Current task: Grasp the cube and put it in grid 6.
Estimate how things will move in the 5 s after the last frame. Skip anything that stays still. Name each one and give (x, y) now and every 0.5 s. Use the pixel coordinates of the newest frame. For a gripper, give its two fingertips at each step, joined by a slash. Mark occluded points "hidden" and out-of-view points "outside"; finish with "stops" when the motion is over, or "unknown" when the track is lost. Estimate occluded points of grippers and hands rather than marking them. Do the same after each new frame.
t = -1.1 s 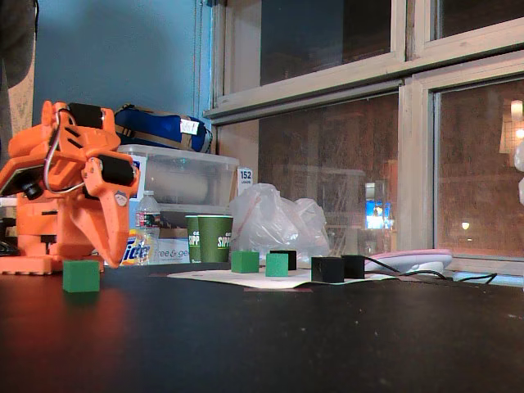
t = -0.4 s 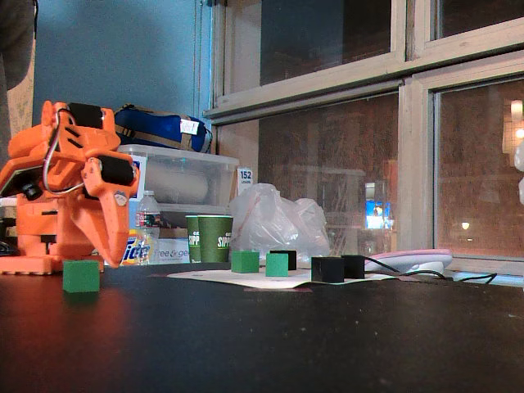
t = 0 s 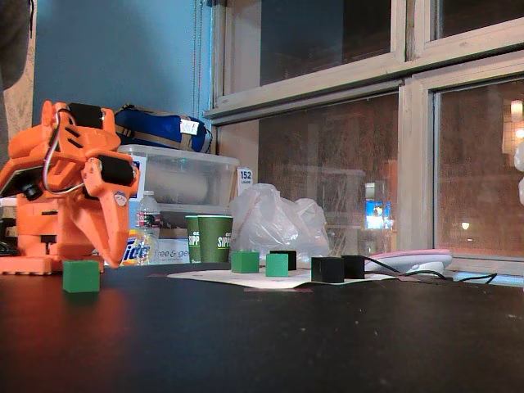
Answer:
green cube: (81, 277) (81, 277) (81, 277) (81, 277) (81, 277) (81, 277) (81, 277) (81, 277) (81, 277) (112, 236) (165, 169)
orange robot gripper: (111, 266)/(115, 267) (106, 234)/(111, 235) (101, 195)/(105, 196) (93, 171)/(98, 172) (72, 173)/(79, 173) (67, 207)/(87, 202) (61, 238)/(87, 230) (59, 246)/(83, 238) (60, 267)/(85, 259) (91, 236)/(119, 236) (145, 162)/(175, 177)

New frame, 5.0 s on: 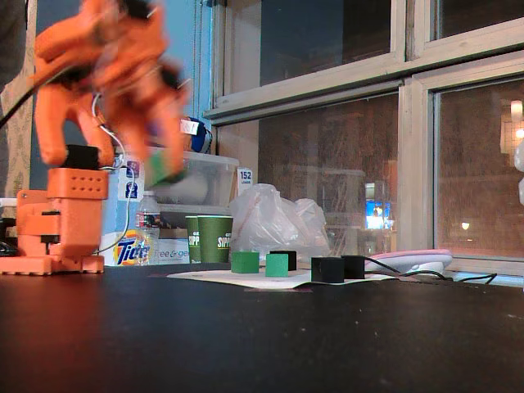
green cube: (165, 169) (207, 191) (208, 255) (223, 255) (228, 268) stops
orange robot gripper: (145, 162)/(175, 177) (193, 202)/(223, 198) (192, 264)/(223, 267) (208, 267)/(238, 267) (208, 270)/(255, 268) (211, 213)/(253, 206) (158, 176)/(165, 173) (115, 271)/(121, 264) (123, 260)/(128, 256) (130, 252)/(134, 249) (131, 251)/(135, 249)

